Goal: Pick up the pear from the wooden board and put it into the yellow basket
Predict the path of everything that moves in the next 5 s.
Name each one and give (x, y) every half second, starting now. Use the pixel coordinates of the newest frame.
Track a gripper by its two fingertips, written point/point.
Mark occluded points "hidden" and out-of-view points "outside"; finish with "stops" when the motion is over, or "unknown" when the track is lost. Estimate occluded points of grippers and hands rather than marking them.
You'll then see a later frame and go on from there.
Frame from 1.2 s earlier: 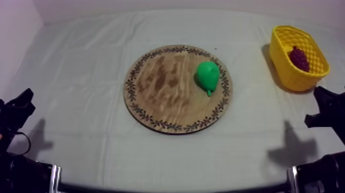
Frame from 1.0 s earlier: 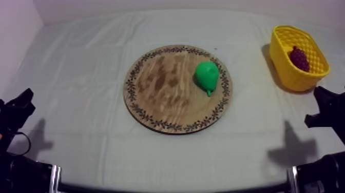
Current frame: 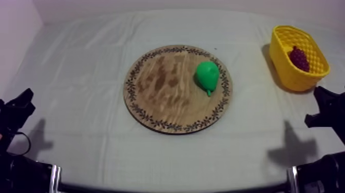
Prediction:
green pear: (207, 77) (207, 77) (207, 77) (207, 77) (207, 77) (207, 77) (207, 77) (207, 77) (207, 77) (207, 77) (226, 48)
robot's right gripper: (318, 92)/(319, 92) (317, 89)/(317, 89) (318, 54)/(319, 54) (267, 3)/(267, 2) (221, 8)/(221, 7) (214, 43)/(214, 43) (202, 47)/(231, 38) (199, 58)/(233, 48) (194, 72)/(225, 61) (196, 78)/(220, 68) (209, 56)/(230, 48)

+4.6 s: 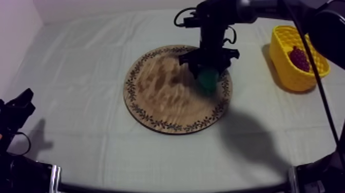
green pear: (208, 78) (231, 40) (282, 33) (310, 39) (302, 58) (297, 66) stops
robot's right gripper: (197, 77)/(218, 69) (218, 41)/(240, 34) (285, 2)/outside (299, 38)/(318, 35) (290, 48)/(310, 46) (296, 38)/(322, 36) (312, 51)/(340, 47) (309, 87)/(333, 80) (316, 95)/(318, 95) stops

